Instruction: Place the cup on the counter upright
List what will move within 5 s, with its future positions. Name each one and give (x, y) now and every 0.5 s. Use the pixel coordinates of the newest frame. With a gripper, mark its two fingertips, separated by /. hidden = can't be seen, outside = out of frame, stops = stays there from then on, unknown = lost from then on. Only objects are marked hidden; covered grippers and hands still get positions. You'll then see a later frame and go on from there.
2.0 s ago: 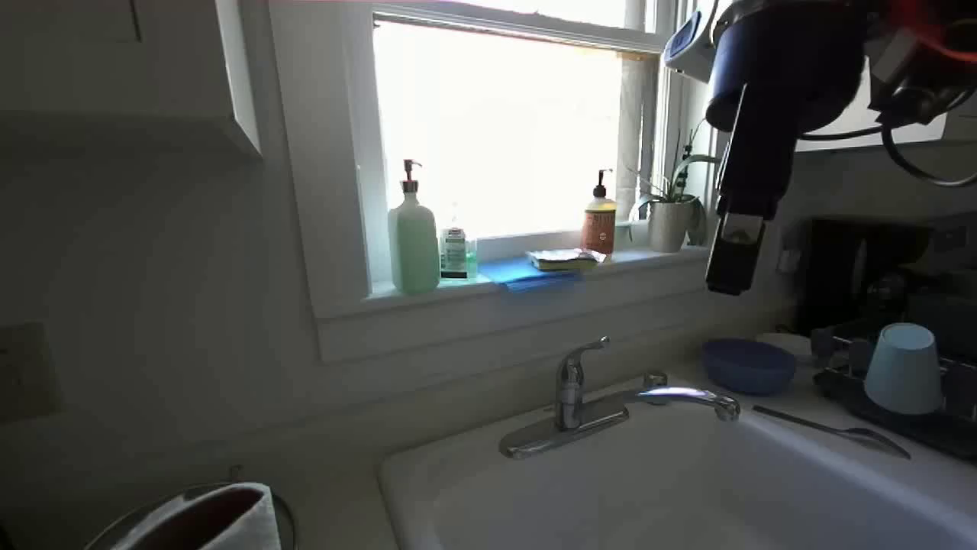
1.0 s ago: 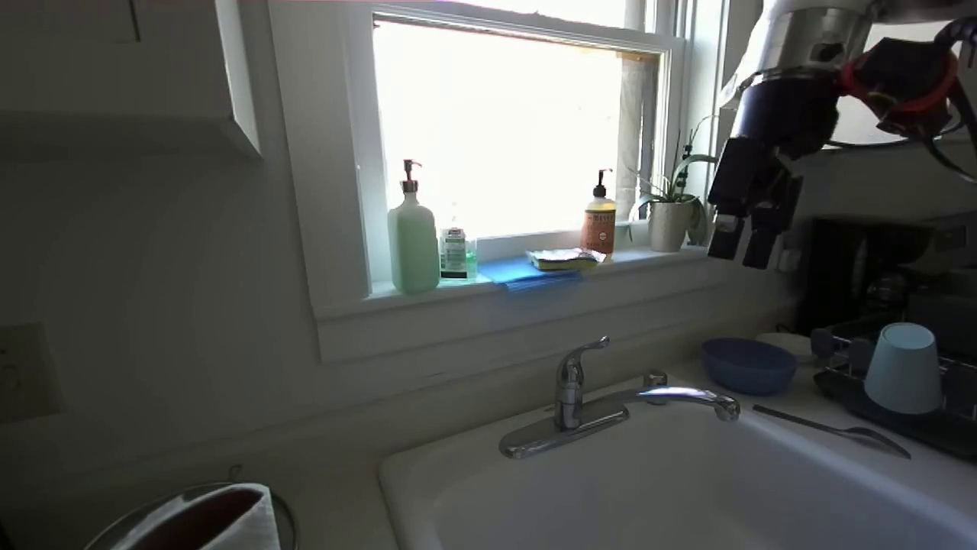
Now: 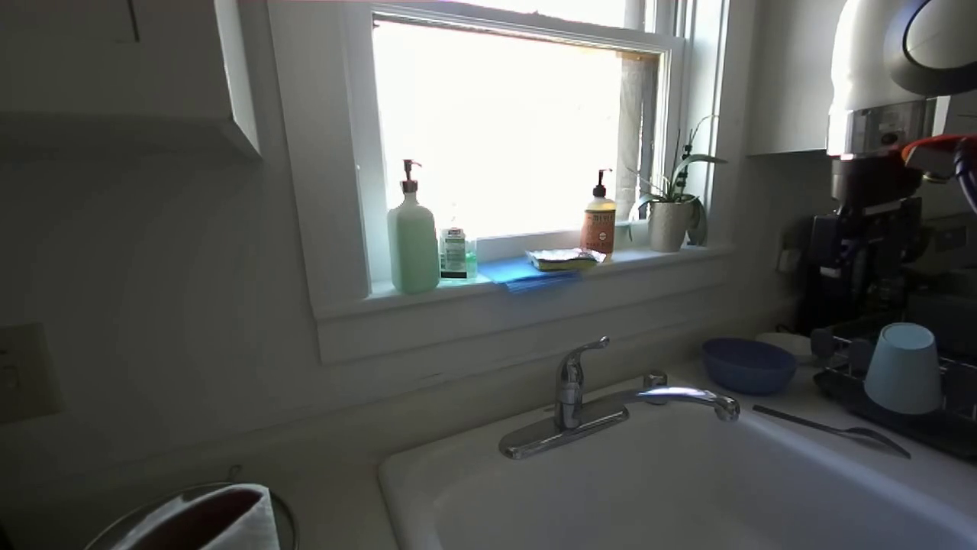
light blue plastic cup: (904, 371) (904, 371) (904, 371) (904, 371) (904, 371) (904, 371) (905, 367) (908, 349) (911, 331) (882, 332) (849, 335)
gripper: (885, 279)/(837, 294) (923, 273)/(873, 302) (940, 307)/(892, 340) (950, 323)/(903, 354) (936, 327)/(888, 354) (922, 329)/(877, 355) (913, 333)/(883, 352) (918, 323)/(888, 343) (918, 283)/(888, 304) (905, 261)/(876, 282) (862, 281)/(833, 300)

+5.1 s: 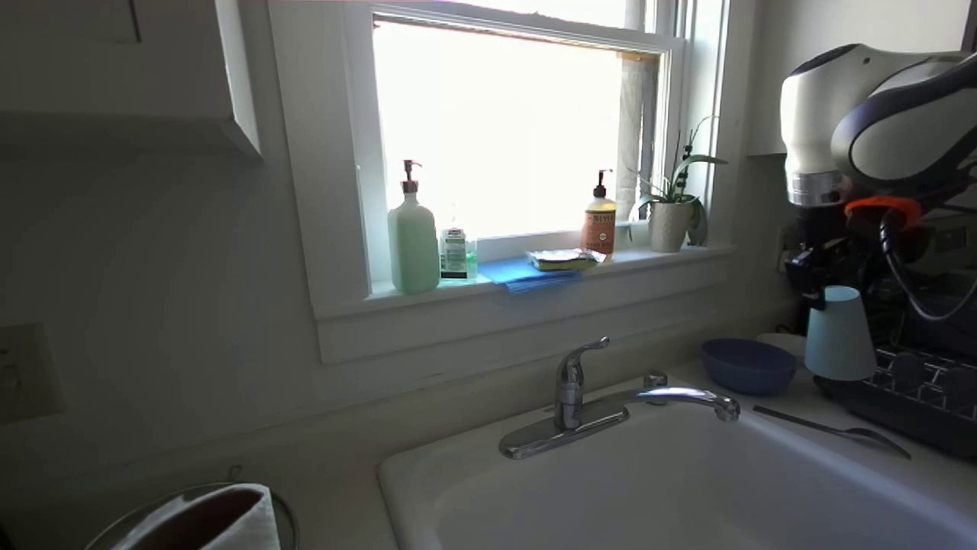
light blue plastic cup: (840, 336) (817, 359) (816, 369) (818, 365) (831, 378) (855, 407) (881, 406) (918, 425) (945, 445) stops
gripper: (846, 289)/(817, 307) (825, 316)/(794, 332) (824, 326)/(792, 339) (820, 318)/(787, 331) (837, 331)/(801, 344) (867, 367)/(831, 379) (902, 357)/(865, 371) (948, 371)/(911, 389) (951, 384)/(915, 404) (925, 365)/(880, 390) (920, 356)/(871, 382)

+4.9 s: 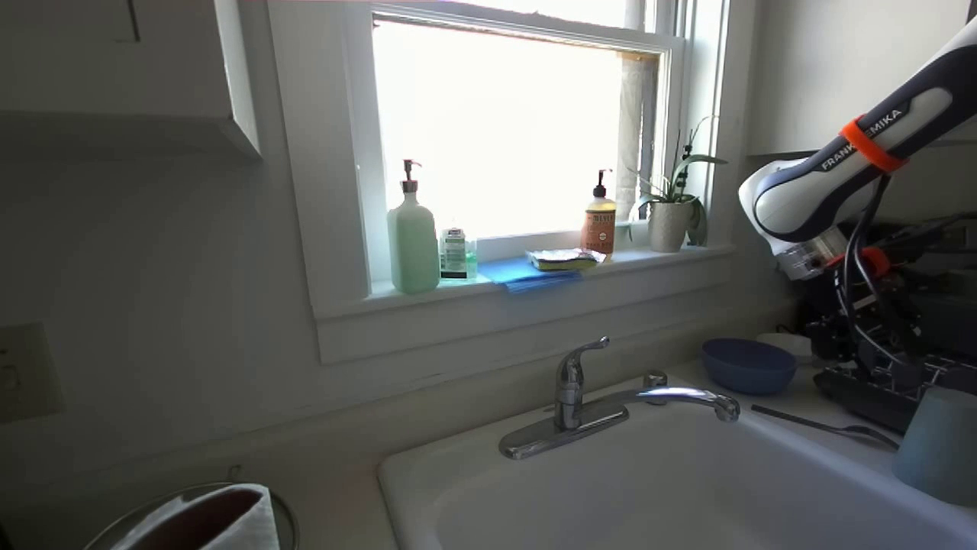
light blue plastic cup: (945, 448) (945, 448) (945, 448) (947, 449) (948, 443) (933, 409) (882, 383) (840, 387) (806, 400) (795, 403) (789, 405)
gripper: (920, 355)/(871, 381) (919, 377)/(869, 398) (943, 399)/(896, 421) (959, 403)/(918, 427) (968, 408)/(940, 428) (954, 375)/(927, 395) (908, 348)/(876, 366) (866, 367)/(830, 381) (858, 379)/(821, 394) (864, 371)/(814, 391) (834, 345)/(777, 352)

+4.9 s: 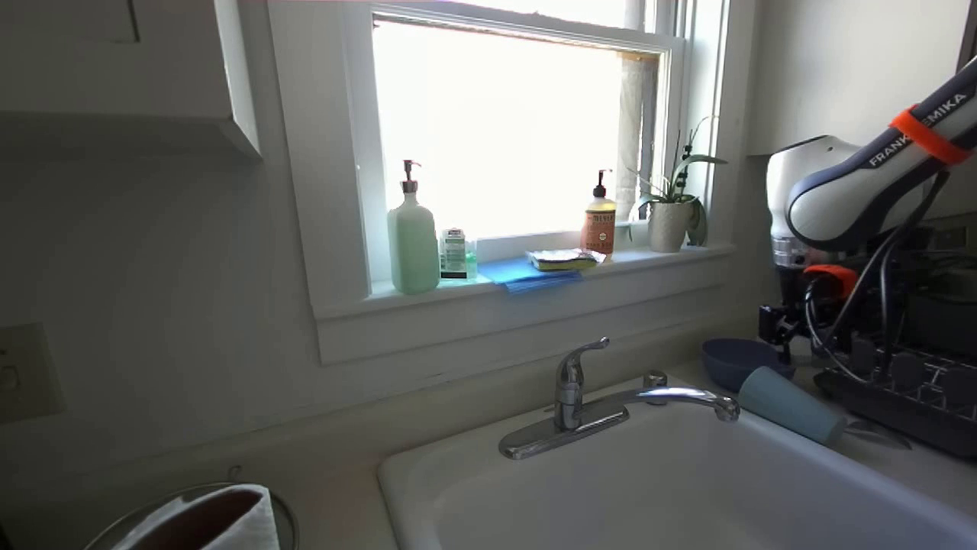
light blue plastic cup: (789, 405) (789, 405) (789, 405) (789, 405) (803, 411) (812, 410) (813, 404) (813, 397) (813, 389) (808, 381) (798, 378)
gripper: (843, 352)/(787, 363) (816, 339)/(759, 341) (808, 360)/(751, 363) (805, 366)/(750, 372) (801, 379)/(771, 383) (805, 379)/(798, 380) (811, 362)/(808, 363) (812, 353)/(809, 353) (826, 346)/(823, 347) stops

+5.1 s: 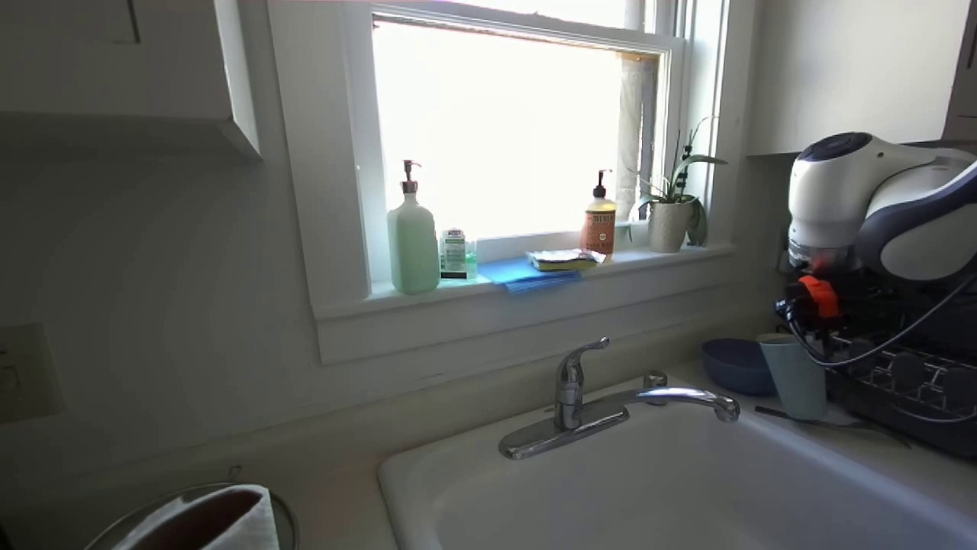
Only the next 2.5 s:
light blue plastic cup: (797, 377) (797, 386) (803, 389) (813, 393) stops
gripper: (820, 343)/(817, 343) (820, 352)/(816, 352) (825, 355)/(813, 355) (844, 354)/(797, 355) (850, 334)/(785, 337) (856, 292)/(794, 301)

